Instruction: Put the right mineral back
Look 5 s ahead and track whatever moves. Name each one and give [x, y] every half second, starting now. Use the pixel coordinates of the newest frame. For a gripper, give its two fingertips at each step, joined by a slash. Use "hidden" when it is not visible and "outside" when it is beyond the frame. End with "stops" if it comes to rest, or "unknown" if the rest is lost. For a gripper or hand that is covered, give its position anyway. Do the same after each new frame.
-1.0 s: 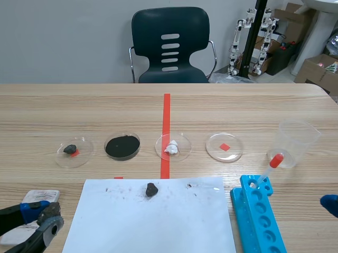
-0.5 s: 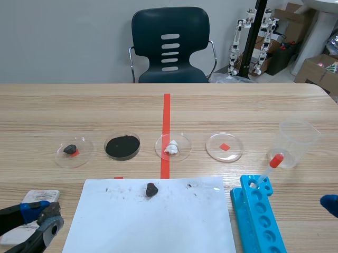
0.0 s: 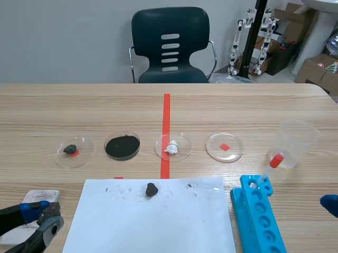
dark gray mineral chunk: [50, 213] [74, 184] [119, 168] [190, 172] [211, 178] [204, 191] [203, 204] [205, 208] [205, 208] stops
robot's left gripper: [45, 210]/[51, 217] [70, 183]/[75, 189] [114, 166]/[119, 170] [204, 168]/[209, 172] [204, 176]/[209, 179] [201, 187]/[206, 192] [200, 201]/[205, 206] [202, 204]/[206, 209] [202, 204]/[207, 209] [200, 193]/[216, 211] [200, 190]/[218, 211]

